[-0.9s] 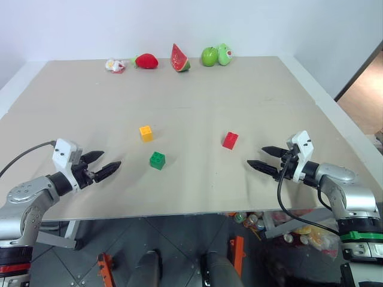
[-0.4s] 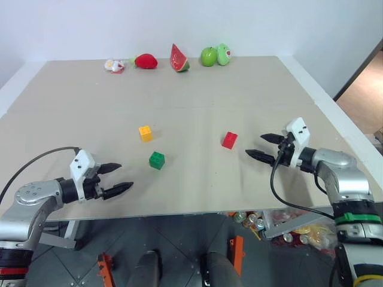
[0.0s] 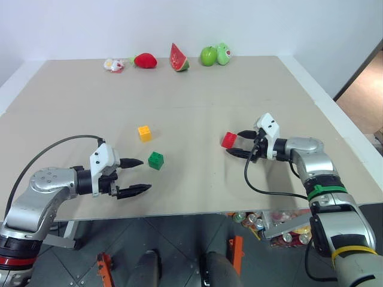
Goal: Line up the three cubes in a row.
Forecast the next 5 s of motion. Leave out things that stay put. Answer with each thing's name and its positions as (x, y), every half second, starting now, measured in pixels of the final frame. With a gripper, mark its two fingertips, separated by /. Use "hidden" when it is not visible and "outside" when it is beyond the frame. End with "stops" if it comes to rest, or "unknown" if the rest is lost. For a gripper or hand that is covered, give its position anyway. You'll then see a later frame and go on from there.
red cube: (230, 141) (226, 141) (239, 154) (234, 162) (233, 163) (235, 164) (236, 164) (237, 165) (236, 164) stops
green cube: (157, 160) (154, 161) (153, 161) (150, 161) (150, 161) (151, 161) (153, 160) (162, 156) (197, 160) (206, 164) (202, 163)
left gripper: (144, 163)/(151, 186) (146, 164)/(155, 186) (147, 164)/(156, 188) (145, 166)/(154, 189) (132, 163)/(145, 180) (141, 160)/(154, 175) (150, 157)/(163, 166) (159, 154)/(172, 162) (196, 155)/(203, 169) (205, 160)/(212, 173) (188, 154)/(191, 175)
right gripper: (237, 134)/(226, 150) (228, 138)/(218, 146) (241, 150)/(234, 161) (235, 156)/(230, 170) (239, 142)/(240, 163) (225, 132)/(229, 159) (215, 140)/(218, 169) (223, 136)/(223, 164) (256, 147)/(250, 170) (260, 145)/(253, 168) (255, 138)/(248, 161)

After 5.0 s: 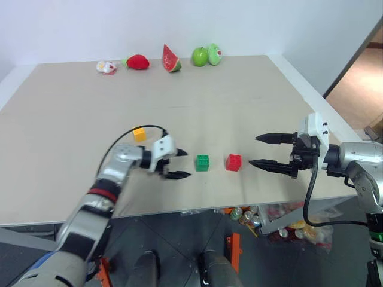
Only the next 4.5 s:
yellow cube: (139, 134) (140, 133) (141, 132) (142, 130) (143, 129) (159, 141) (176, 158) (176, 161) (173, 161) (173, 161)
left gripper: (188, 154)/(191, 175) (152, 146)/(162, 161) (126, 137)/(141, 146) (132, 134)/(144, 141) (139, 131)/(147, 136) (156, 140)/(161, 149) (172, 155)/(176, 166) (172, 157)/(176, 168) (169, 156)/(174, 174) (137, 163)/(144, 182)
right gripper: (255, 138)/(248, 161) (232, 123)/(224, 146) (212, 111)/(204, 135) (215, 112)/(206, 135) (217, 114)/(208, 136) (220, 118)/(212, 142) (239, 133)/(235, 156) (244, 136)/(239, 159) (245, 133)/(239, 156) (273, 146)/(265, 166)

